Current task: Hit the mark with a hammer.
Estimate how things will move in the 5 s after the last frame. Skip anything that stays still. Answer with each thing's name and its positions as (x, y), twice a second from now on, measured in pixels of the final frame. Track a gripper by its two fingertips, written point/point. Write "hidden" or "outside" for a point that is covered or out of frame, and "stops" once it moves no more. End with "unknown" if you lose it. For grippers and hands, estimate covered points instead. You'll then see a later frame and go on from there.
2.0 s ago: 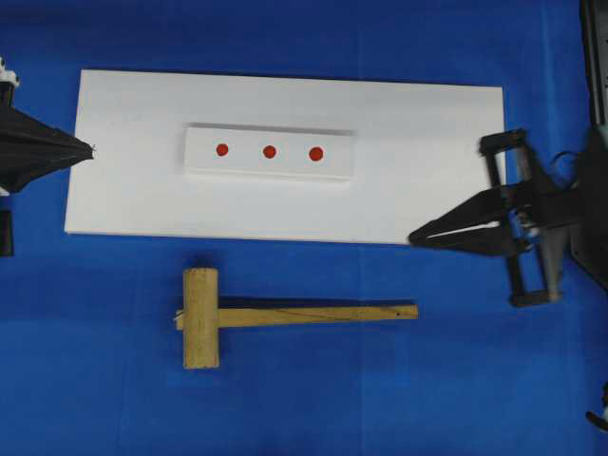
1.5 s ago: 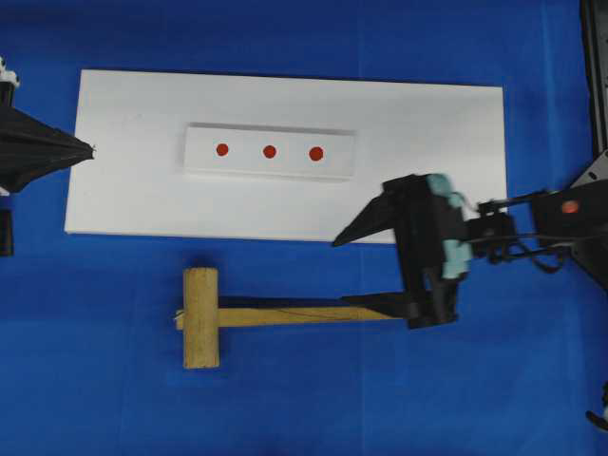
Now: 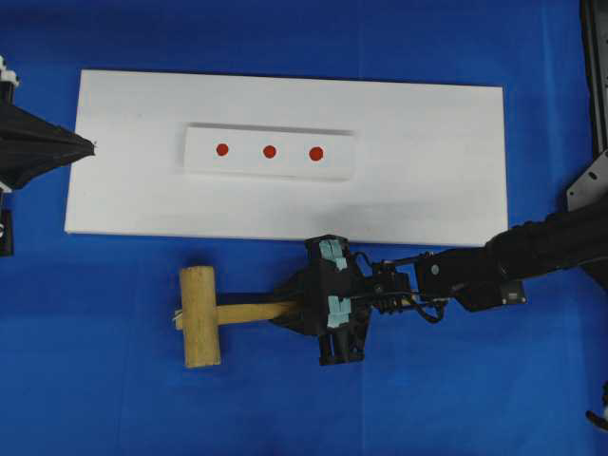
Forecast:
wooden mallet: (295, 310) (297, 283) (299, 256) (303, 222) (306, 179) (301, 147) (298, 134) stops
left gripper: (94, 144)/(94, 154) (93, 145)/(93, 154) (91, 145)/(91, 155) (91, 145)/(91, 155) (91, 145)/(91, 155) (91, 145)/(91, 155) (95, 143)/(95, 156) (113, 132)/(113, 161) (132, 120)/(132, 166) (155, 112)/(155, 170) (198, 116)/(200, 169)
right gripper: (272, 294)/(270, 320) (275, 269)/(274, 293) (278, 243)/(279, 266) (280, 209)/(281, 232) (278, 167)/(280, 190) (270, 135)/(277, 159) (264, 120)/(275, 146) stops

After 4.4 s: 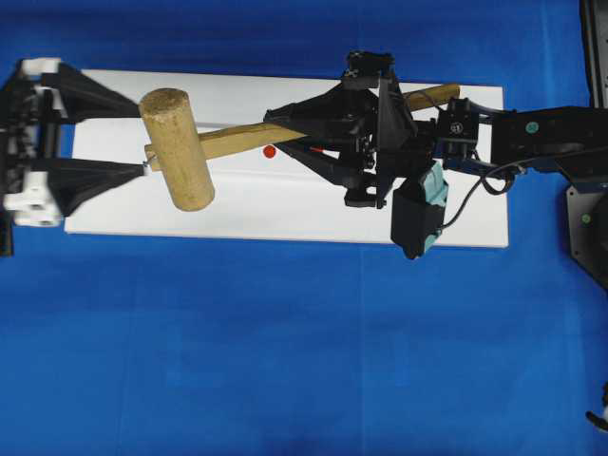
wooden mallet: (298, 132) (299, 133) (299, 133) (299, 132) (298, 131) (297, 132) (297, 142) (297, 143) (297, 146) (297, 143) (304, 135)
left gripper: (146, 111)/(146, 170) (189, 115)/(191, 170) (224, 119)/(227, 169) (225, 123)/(227, 169) (226, 126)/(227, 169) (226, 131)/(227, 171) (225, 139)/(224, 179) (225, 139)/(224, 179) (225, 138)/(224, 178) (224, 124)/(223, 181) (187, 121)/(186, 182)
right gripper: (264, 118)/(275, 144) (265, 119)/(275, 145) (266, 118)/(277, 146) (274, 110)/(282, 148) (281, 102)/(287, 151) (290, 99)/(294, 155) (303, 114)/(305, 165) (304, 128)/(306, 155) (305, 135)/(305, 155) (307, 134)/(305, 153) (316, 128)/(312, 147)

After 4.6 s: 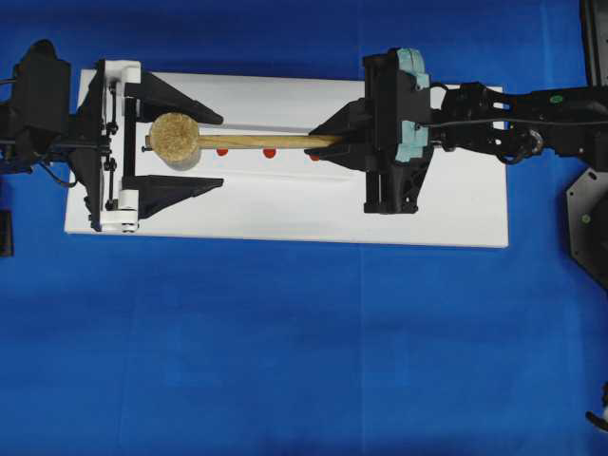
wooden mallet: (297, 142) (306, 133) (316, 125) (323, 122) (321, 137) (319, 152) (338, 123) (366, 123) (372, 154) (401, 139) (419, 145)
left gripper: (223, 120)/(223, 181) (176, 121)/(175, 182) (129, 122)/(127, 183) (90, 123)/(87, 184) stops
right gripper: (308, 134)/(305, 152) (319, 127)/(314, 145) (329, 120)/(324, 138) (338, 117)/(331, 135) (338, 133)/(331, 150) (337, 148)/(330, 165) (354, 120)/(346, 138) (379, 119)/(369, 137) (387, 151)/(379, 168) (414, 135)/(404, 153) (431, 140)/(421, 158)

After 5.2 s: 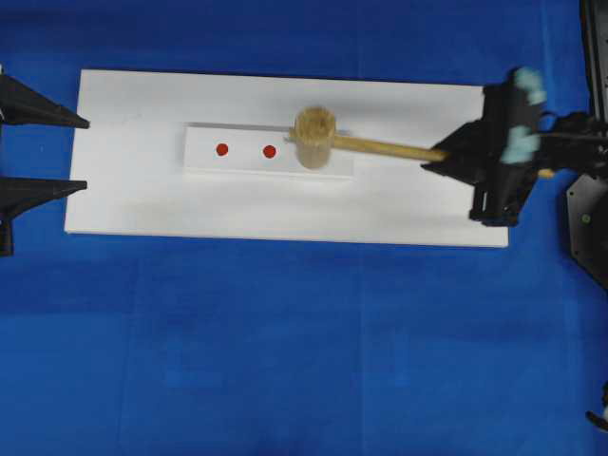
wooden mallet: (420, 154) (414, 141) (405, 134) (349, 138) (300, 143) (284, 149) (284, 150) (284, 150) (284, 152) stops
left gripper: (90, 123)/(87, 184) (90, 123)/(87, 184) (90, 123)/(87, 184) (90, 123)/(87, 184) (91, 124)/(88, 185) (101, 127)/(100, 187) (160, 122)/(161, 180) (207, 122)/(210, 180) (216, 127)/(219, 178) (216, 132)/(219, 175) (216, 137)/(219, 172)
right gripper: (430, 148)/(421, 166) (426, 137)/(415, 155) (416, 129)/(406, 148) (364, 132)/(356, 151) (316, 136)/(311, 155) (299, 142)/(294, 161) (299, 143)/(294, 161) (299, 143)/(294, 162) (298, 139)/(295, 167) (297, 133)/(295, 173) (295, 127)/(295, 179)

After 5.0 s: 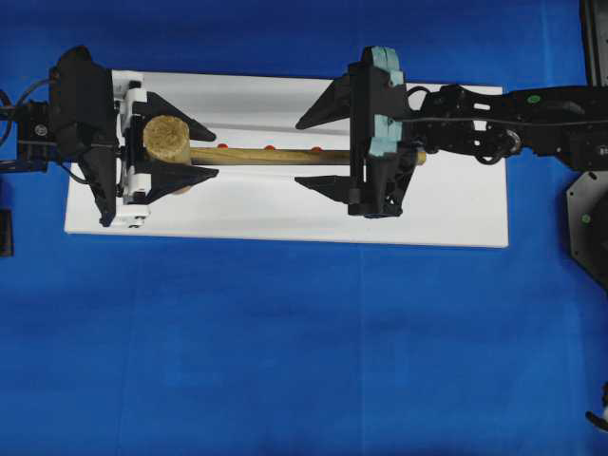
wooden mallet: (283, 157) (287, 160) (291, 162) (294, 165) (294, 165) (294, 166) (312, 169) (350, 173) (351, 191) (335, 247) (315, 302)
left gripper: (216, 137)/(219, 172) (221, 150)/(222, 176) (226, 164)/(225, 180) (231, 177)/(228, 184) (231, 172)/(228, 179) (227, 163)/(224, 170) (200, 162)/(197, 168) (148, 166)/(147, 172) (115, 158)/(115, 166) (106, 142)/(106, 172) (103, 128)/(105, 180)
right gripper: (295, 127)/(295, 180) (295, 135)/(295, 178) (294, 143)/(296, 176) (293, 151)/(297, 174) (293, 152)/(297, 174) (294, 153)/(297, 175) (312, 157)/(314, 179) (345, 161)/(347, 184) (349, 178)/(349, 201) (338, 234)/(339, 256) (322, 289)/(324, 310)

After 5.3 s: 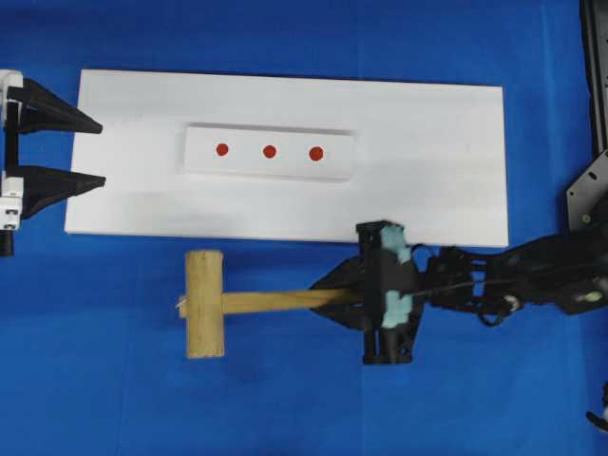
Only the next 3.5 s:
wooden mallet: (306, 300) (296, 313) stops
left gripper: (103, 128)/(105, 180) (102, 129)/(105, 181) (102, 129)/(105, 181) (102, 129)/(105, 181) (102, 129)/(105, 181) (94, 127)/(97, 181) (82, 125)/(84, 181) (70, 122)/(70, 180)
right gripper: (310, 288)/(310, 310) (298, 303)/(299, 322) (300, 302)/(302, 322) (300, 297)/(304, 331) (299, 291)/(306, 339) (338, 256)/(344, 311) (402, 201)/(407, 257) (467, 147)/(469, 203)

